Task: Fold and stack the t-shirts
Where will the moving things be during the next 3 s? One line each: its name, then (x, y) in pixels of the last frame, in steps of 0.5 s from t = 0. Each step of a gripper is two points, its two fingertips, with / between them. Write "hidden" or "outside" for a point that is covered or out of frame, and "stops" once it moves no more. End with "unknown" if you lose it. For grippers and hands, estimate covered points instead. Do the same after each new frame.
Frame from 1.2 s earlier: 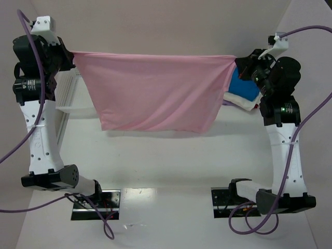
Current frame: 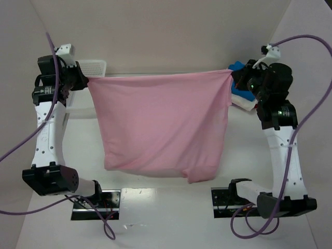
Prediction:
pink t-shirt: (160, 122) (162, 118) (163, 116) (163, 112) (165, 114) (165, 116) (165, 118)
left gripper: (88, 79)/(89, 82) (95, 84)/(95, 87) (103, 84)/(103, 87) (110, 78)/(110, 80) (117, 80)/(117, 82) (115, 85)/(115, 88) (114, 91)/(114, 93)
right gripper: (232, 72)/(231, 75) (221, 83)/(221, 85) (214, 83)/(214, 86) (213, 74)/(213, 77) (212, 77)/(212, 80) (214, 82)/(213, 84) (215, 86)/(215, 89)

